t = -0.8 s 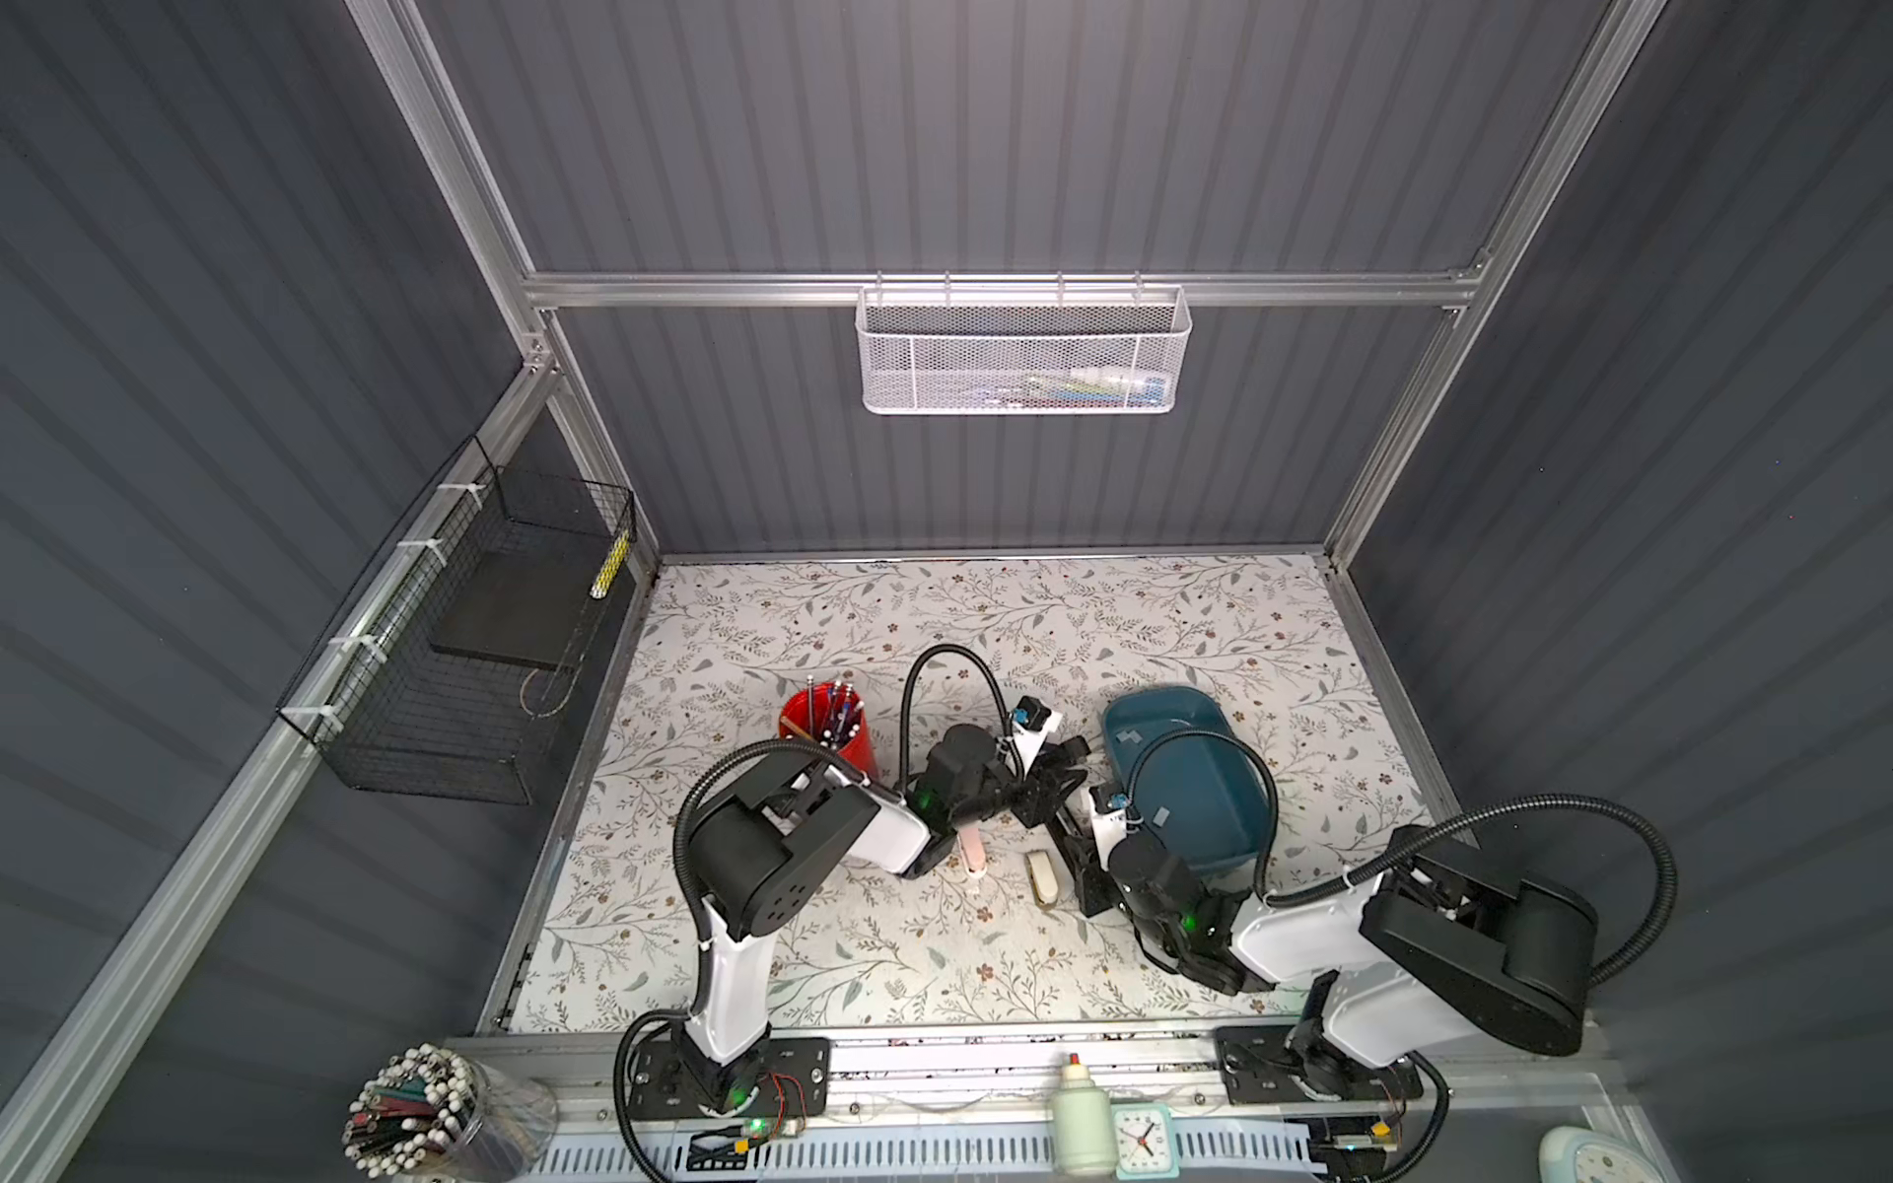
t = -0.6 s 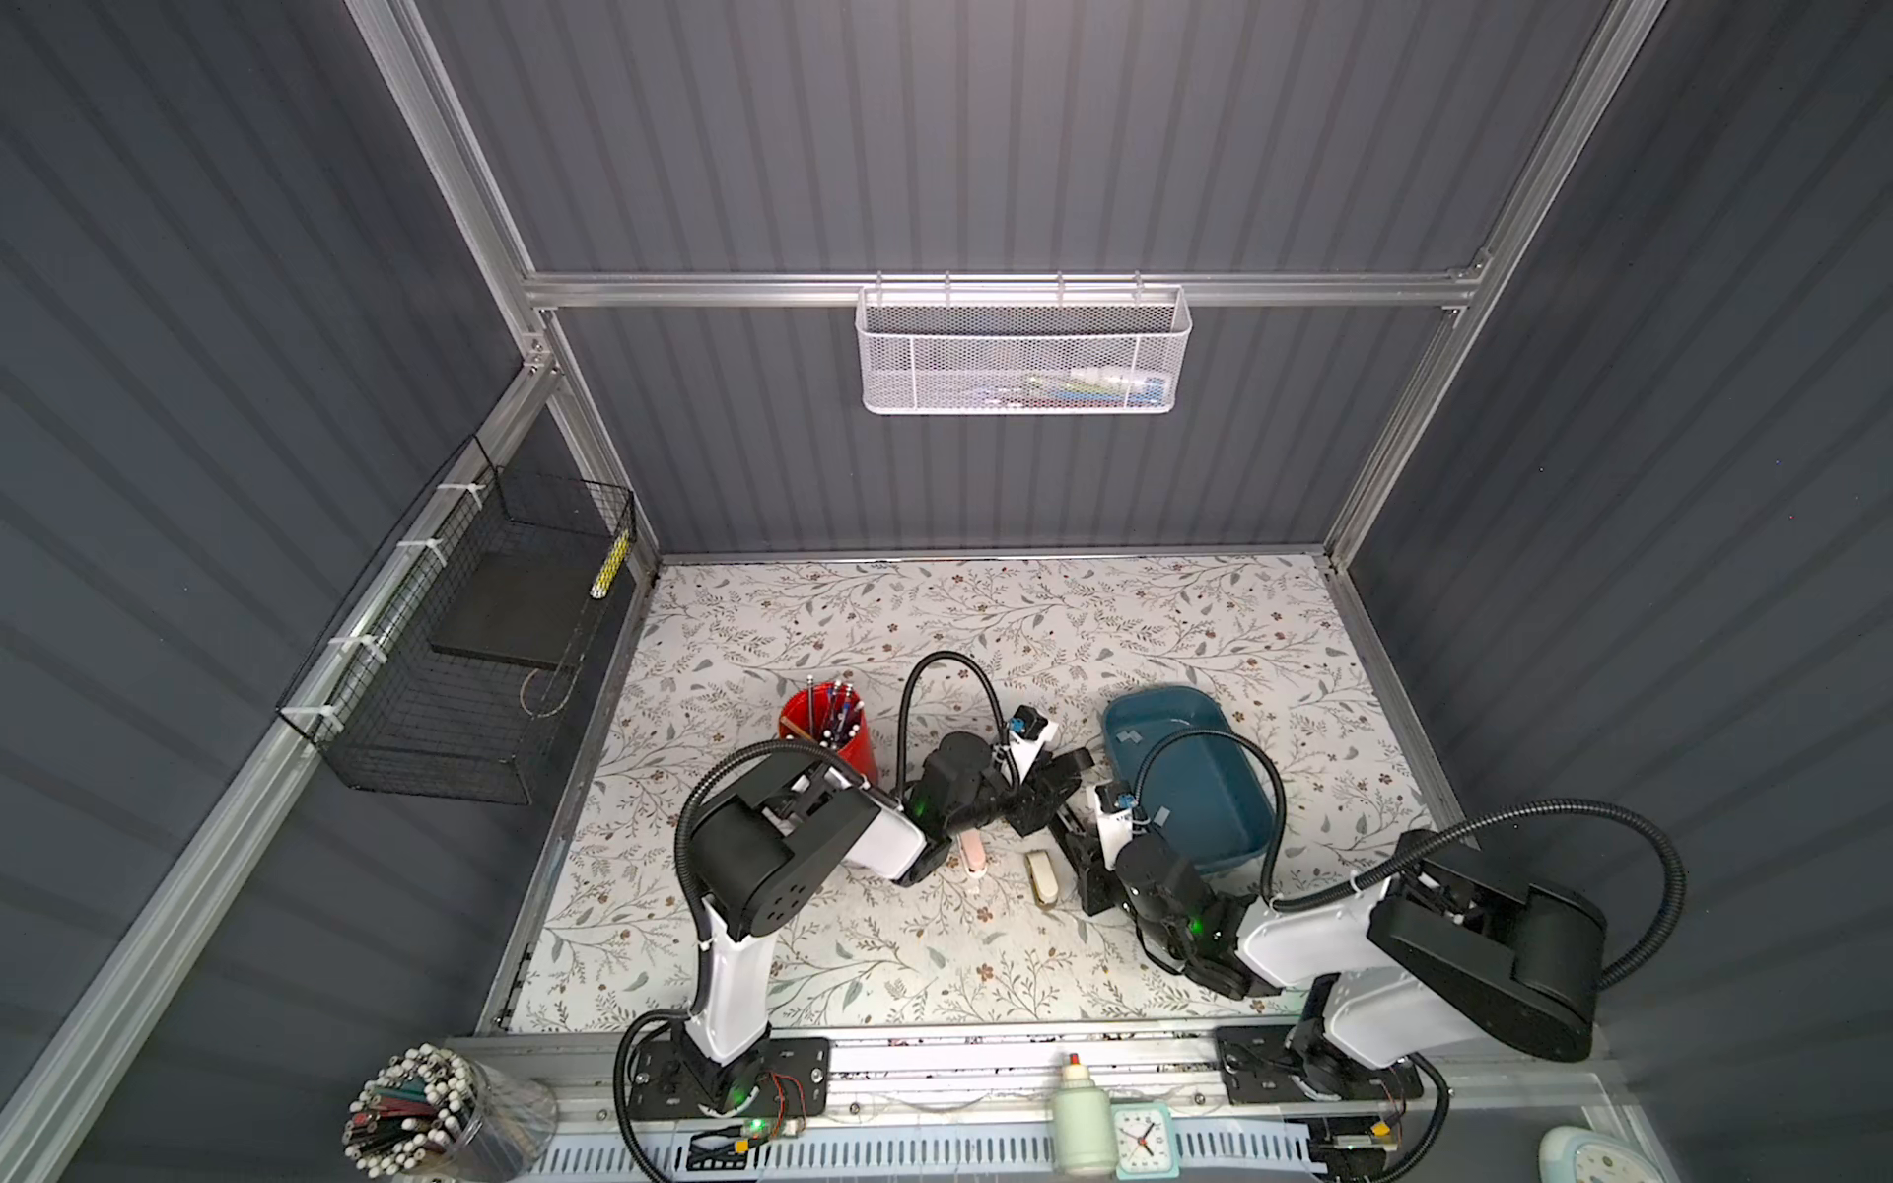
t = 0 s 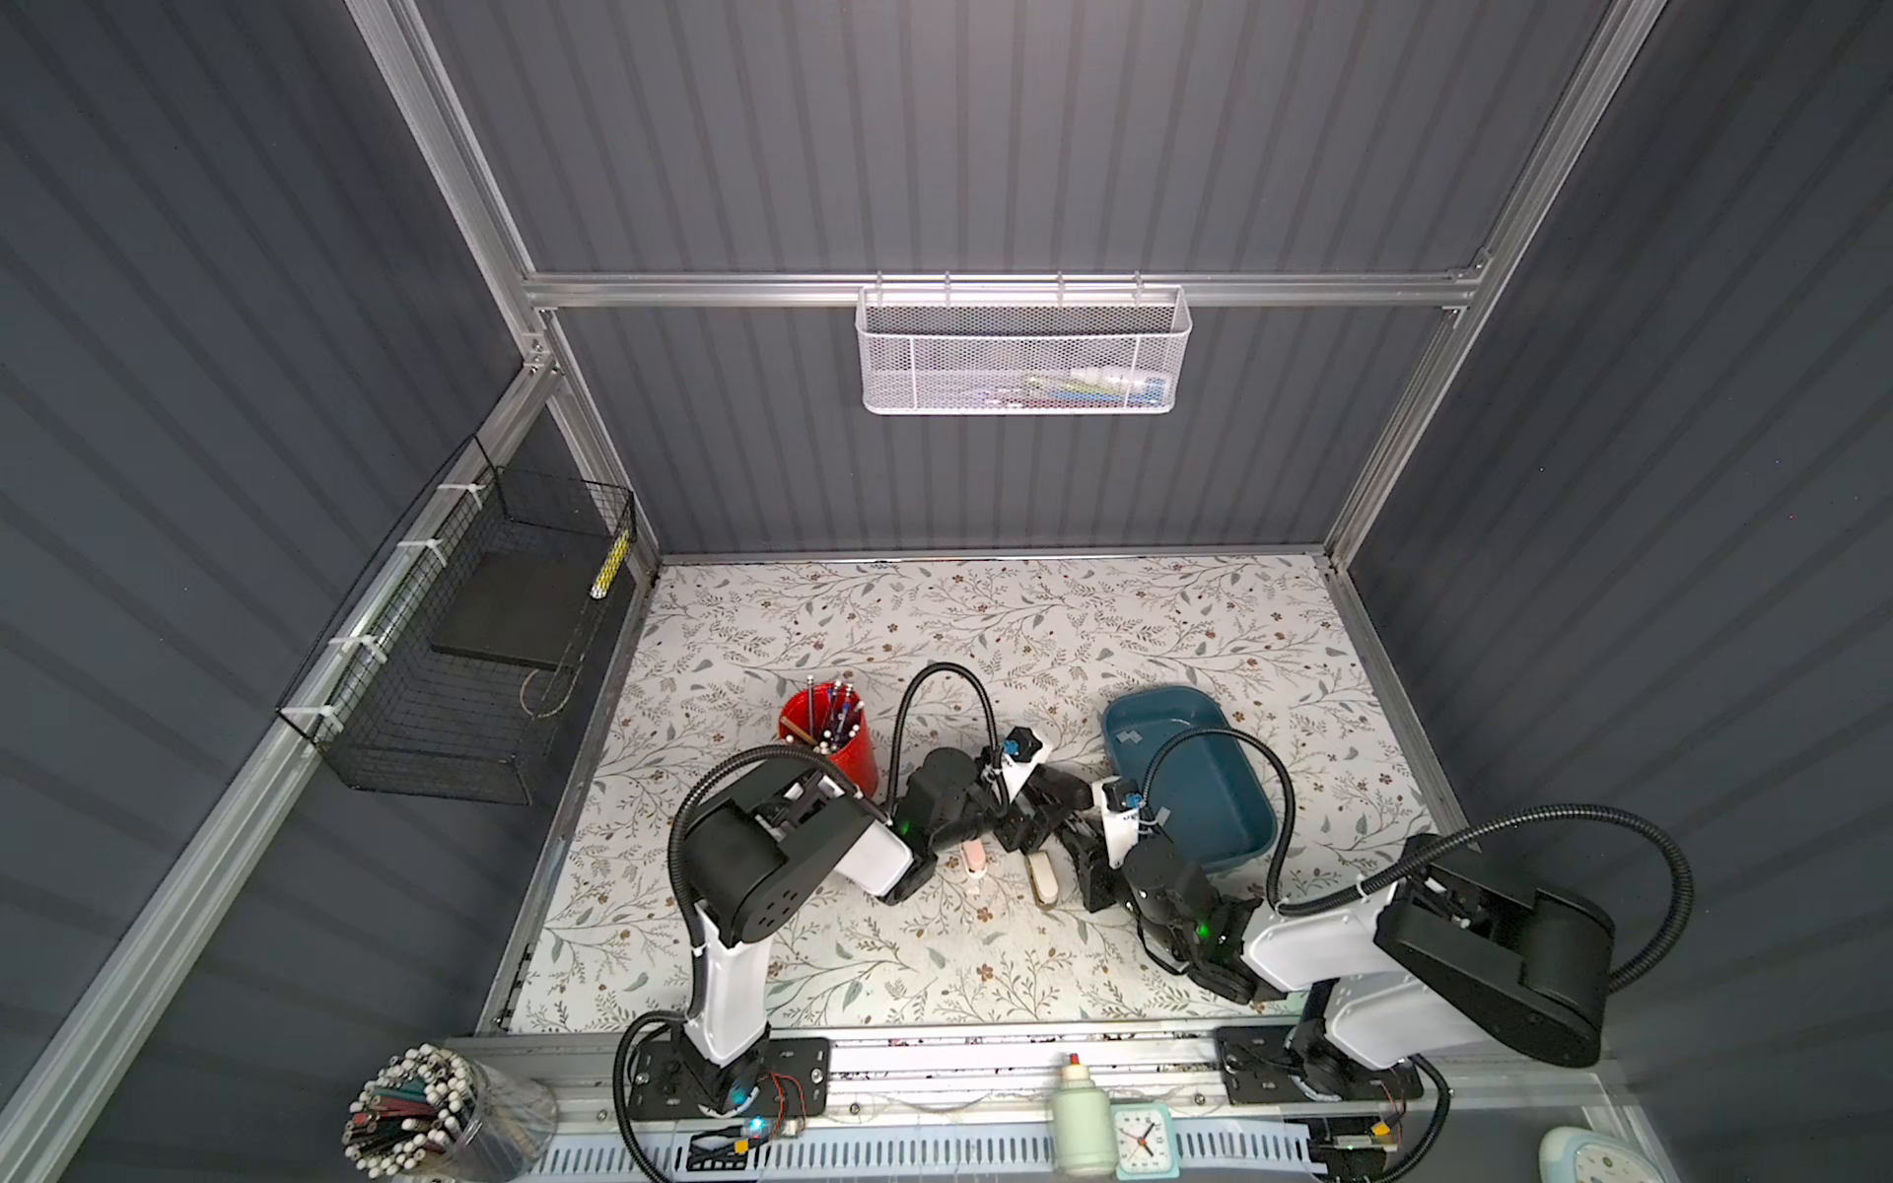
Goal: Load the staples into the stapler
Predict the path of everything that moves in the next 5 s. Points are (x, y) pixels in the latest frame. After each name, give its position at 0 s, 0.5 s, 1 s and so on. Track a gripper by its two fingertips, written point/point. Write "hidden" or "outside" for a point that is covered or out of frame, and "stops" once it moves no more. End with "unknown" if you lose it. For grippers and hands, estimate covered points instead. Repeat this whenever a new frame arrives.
robot's left gripper: (1037, 757)/(1073, 801) (1039, 763)/(1077, 823) (1034, 743)/(1076, 797) (1035, 746)/(1066, 778) (1037, 753)/(1067, 783) (1037, 747)/(1069, 777) (1042, 733)/(1074, 763) (1052, 741)/(1082, 771) (1060, 754)/(1089, 784) (1060, 746)/(1091, 777) (994, 635)/(1065, 673)
robot's right gripper: (1063, 834)/(1086, 825) (1066, 839)/(1095, 827) (1077, 820)/(1101, 811) (1063, 817)/(1077, 813) (1073, 852)/(1085, 850) (1070, 835)/(1087, 831) (1092, 810)/(1111, 808) (1091, 797)/(1108, 796) (1085, 797)/(1096, 798) (1077, 788)/(1108, 790) (1160, 660)/(1238, 684)

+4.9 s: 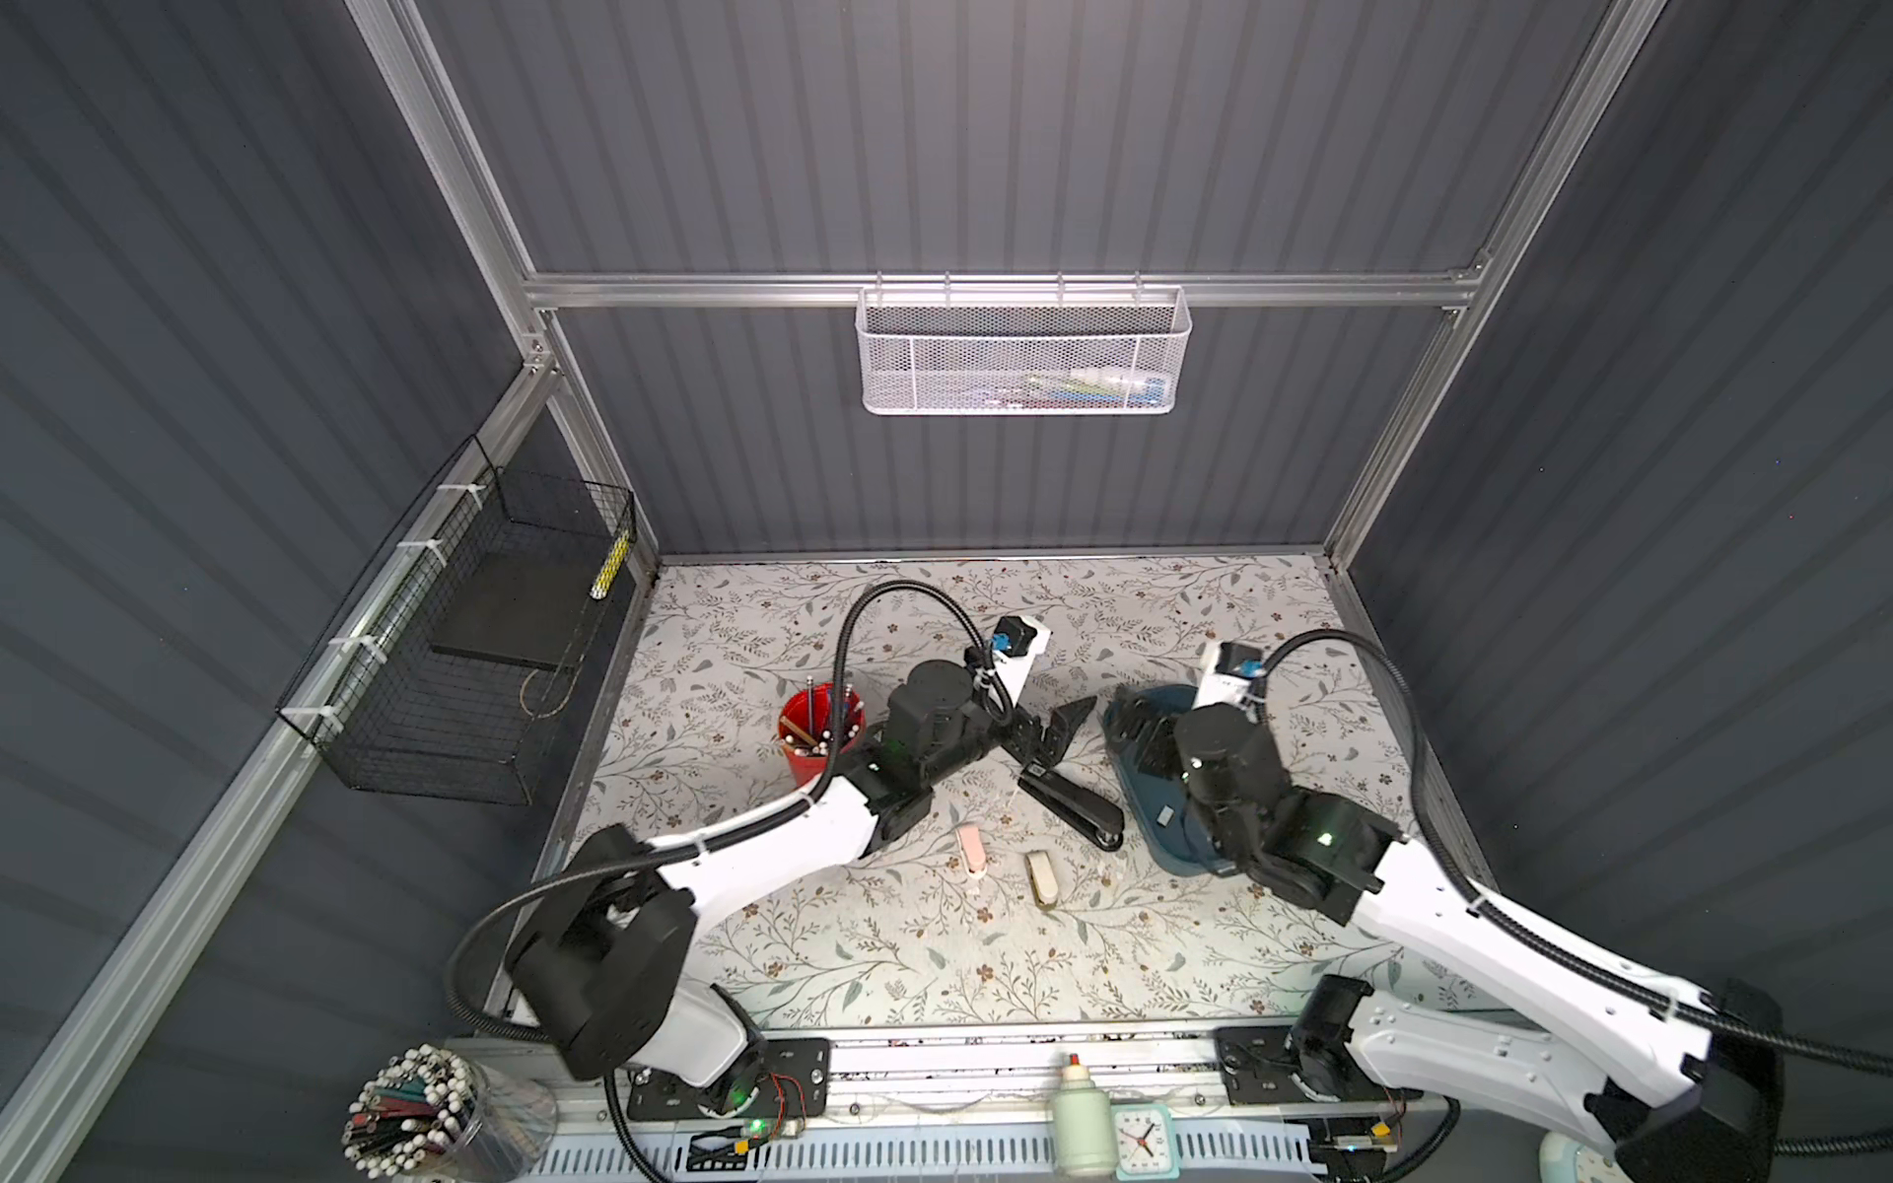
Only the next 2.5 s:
robot's left gripper: (1033, 653)/(1093, 700) (702, 684)/(784, 663) (660, 781)/(734, 752) (708, 745)/(778, 729) (721, 720)/(790, 710) (728, 723)/(797, 716)
robot's right gripper: (1118, 692)/(1193, 710) (1344, 726)/(1422, 775) (1306, 720)/(1381, 756) (1256, 712)/(1327, 731) (1254, 697)/(1326, 715) (1249, 696)/(1321, 711)

